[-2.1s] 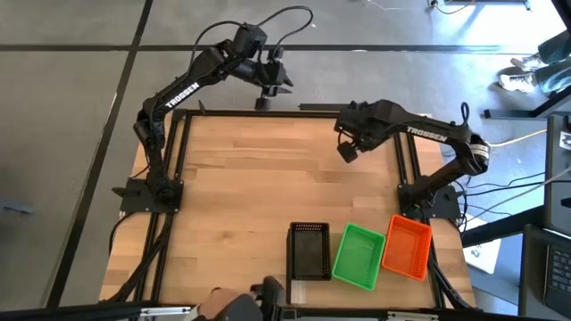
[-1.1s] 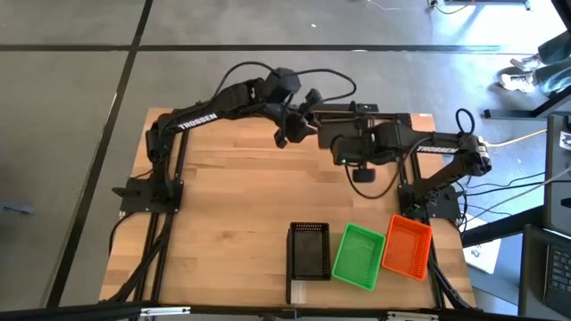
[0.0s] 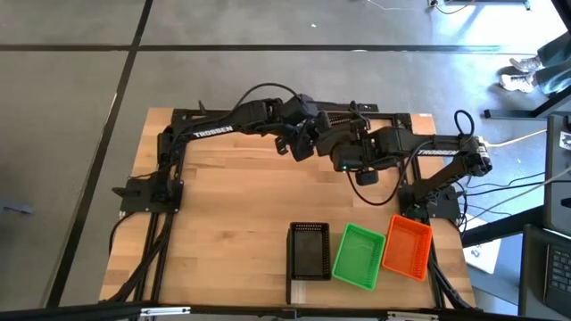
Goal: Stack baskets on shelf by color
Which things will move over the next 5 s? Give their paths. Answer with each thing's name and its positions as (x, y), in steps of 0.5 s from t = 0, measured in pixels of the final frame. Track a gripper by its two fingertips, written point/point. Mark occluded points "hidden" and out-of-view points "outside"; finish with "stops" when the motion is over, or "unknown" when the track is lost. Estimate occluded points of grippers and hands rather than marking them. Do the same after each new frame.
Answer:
black plastic basket: (337, 135) (336, 137) (332, 140) (329, 140) (327, 137) (325, 136) (319, 152) (314, 188) (308, 224) (306, 238) (305, 236)
robot's left gripper: (320, 137)/(316, 140) (319, 140)/(319, 141) (317, 149)/(317, 149) (309, 152)/(309, 152) (308, 151)/(308, 151) (309, 151)/(309, 151) (298, 152)/(298, 152) (299, 199)/(299, 199) (298, 266)/(298, 266) (302, 272)/(302, 272) (300, 265)/(300, 265)
robot's right gripper: (355, 148)/(355, 148) (355, 147)/(355, 147) (355, 147)/(355, 144) (352, 147)/(350, 141) (349, 182)/(347, 175) (362, 215)/(357, 209) (367, 197)/(363, 190) (382, 147)/(382, 139) (387, 142)/(388, 135) stops

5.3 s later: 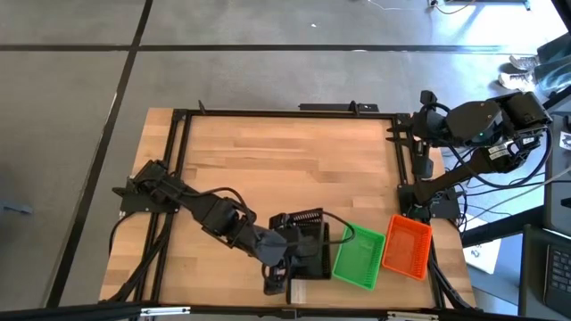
black plastic basket: (304, 235) (307, 240) (310, 246) stops
orange plastic basket: (407, 247) (407, 247) (407, 247) (407, 247) (407, 247) (407, 247) (407, 247) (407, 247) (407, 247) (405, 240) (403, 231)
robot's left gripper: (301, 263)/(301, 263) (303, 258)/(303, 265) (304, 260)/(303, 266) (283, 226)/(283, 226) (249, 197)/(249, 197) (223, 191)/(223, 191) (190, 178)/(190, 178) (174, 172)/(174, 172) (186, 179)/(186, 179) (210, 197)/(210, 197) (219, 205)/(219, 205)
robot's right gripper: (386, 139)/(387, 132) (386, 139)/(387, 132) (386, 145)/(386, 137) (400, 152)/(400, 152) (416, 158)/(416, 158) (419, 177)/(419, 177) (412, 191)/(412, 191) (407, 187)/(407, 187) (397, 190)/(397, 190) (375, 202)/(375, 202) (372, 207)/(372, 207)

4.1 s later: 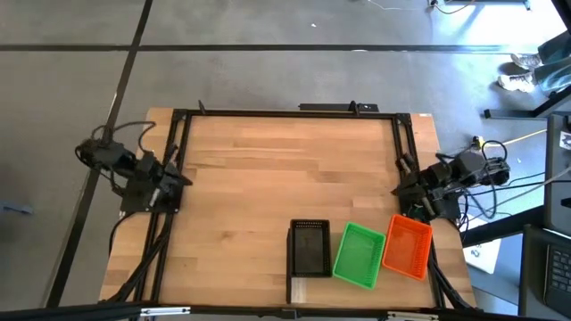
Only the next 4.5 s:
orange plastic basket: (407, 247) (404, 238) (402, 230) (400, 221) stops
robot's left gripper: (191, 183)/(191, 183) (213, 199)/(213, 199) (218, 204)/(218, 204) stops
robot's right gripper: (392, 192)/(392, 192) (373, 203)/(373, 203) (371, 207)/(371, 207) stops

